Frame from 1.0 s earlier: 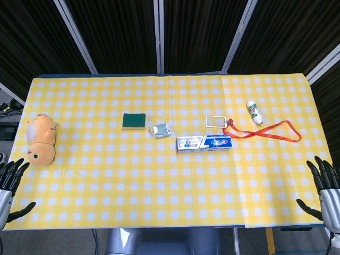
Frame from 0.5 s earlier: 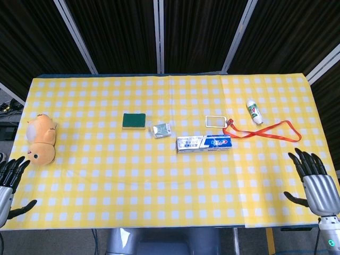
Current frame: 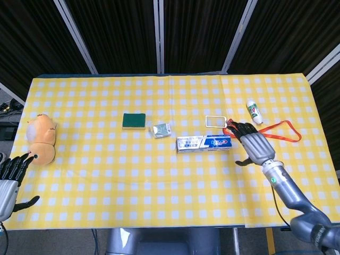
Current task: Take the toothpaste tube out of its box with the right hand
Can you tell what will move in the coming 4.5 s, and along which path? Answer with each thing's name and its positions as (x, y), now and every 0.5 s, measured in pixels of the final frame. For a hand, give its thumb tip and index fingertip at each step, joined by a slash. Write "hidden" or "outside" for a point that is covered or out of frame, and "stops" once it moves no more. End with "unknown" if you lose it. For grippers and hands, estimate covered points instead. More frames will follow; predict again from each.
blue and white toothpaste box: (204, 143) (204, 143) (204, 145) (207, 145) (227, 134) (236, 119) (238, 119) (241, 121) (219, 154) (205, 166)
blue and white toothpaste tube: hidden hidden hidden hidden hidden hidden (209, 131) (177, 132) stops
right robot hand: (236, 162)/(227, 126) (213, 157)/(204, 125) (208, 154)/(204, 133) (212, 152)/(206, 132) (233, 141)/(216, 126) (246, 132)/(215, 126) (246, 132)/(217, 124) (244, 131)/(229, 116) (224, 161)/(215, 140) (219, 167)/(208, 138)

